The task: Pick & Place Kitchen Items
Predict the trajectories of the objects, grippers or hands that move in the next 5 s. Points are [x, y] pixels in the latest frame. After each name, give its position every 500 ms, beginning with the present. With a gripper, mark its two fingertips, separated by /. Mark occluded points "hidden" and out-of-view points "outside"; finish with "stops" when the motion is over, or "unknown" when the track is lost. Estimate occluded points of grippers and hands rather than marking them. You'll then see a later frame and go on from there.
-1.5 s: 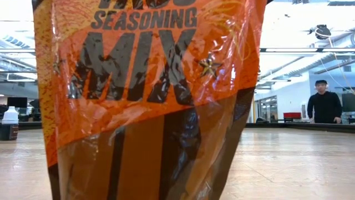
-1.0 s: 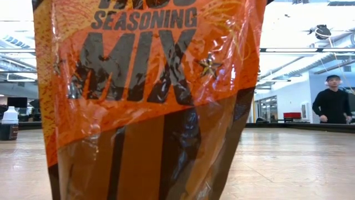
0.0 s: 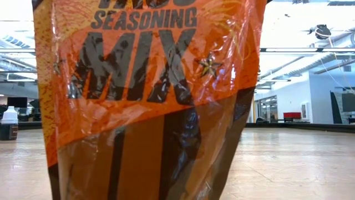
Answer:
left gripper: outside outside outside outside [144, 89]/[161, 86] [144, 101]/[164, 98] [144, 113]/[166, 110] [144, 119]/[166, 117] [145, 123]/[166, 120] [147, 125]/[166, 122] [148, 125]/[165, 122]

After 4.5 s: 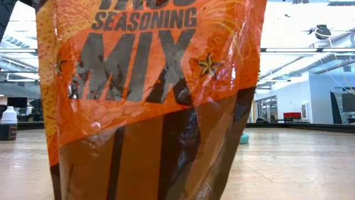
left gripper: [147, 125]/[166, 122] [148, 125]/[165, 122] [149, 125]/[164, 122] [145, 119]/[159, 116] [133, 103]/[146, 101] [114, 85]/[127, 82] [90, 65]/[104, 62] [61, 58]/[78, 56] outside outside outside

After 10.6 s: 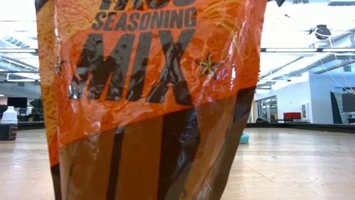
left gripper: outside outside outside outside outside outside outside outside outside [89, 78]/[122, 61] [94, 114]/[128, 100]
right gripper: outside [205, 35]/[210, 42] [214, 70]/[220, 76] [212, 92]/[222, 96] [206, 106]/[216, 109] [199, 119]/[210, 122] [201, 111]/[211, 114] [207, 86]/[215, 90] [214, 62]/[219, 67] stops

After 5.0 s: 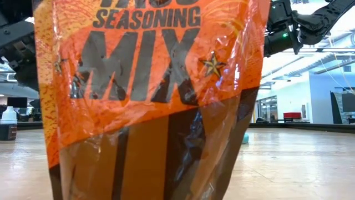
left gripper: [94, 114]/[128, 100] [94, 117]/[123, 105] [94, 120]/[118, 110] [94, 122]/[114, 114] outside outside outside outside outside outside outside
right gripper: [215, 63]/[221, 68] [215, 63]/[221, 68] [215, 63]/[221, 68] [215, 63]/[221, 68] [215, 62]/[221, 67] [215, 61]/[221, 66] [213, 53]/[218, 58] [211, 43]/[215, 49] [210, 39]/[215, 45] [208, 39]/[213, 44] [206, 40]/[211, 46]

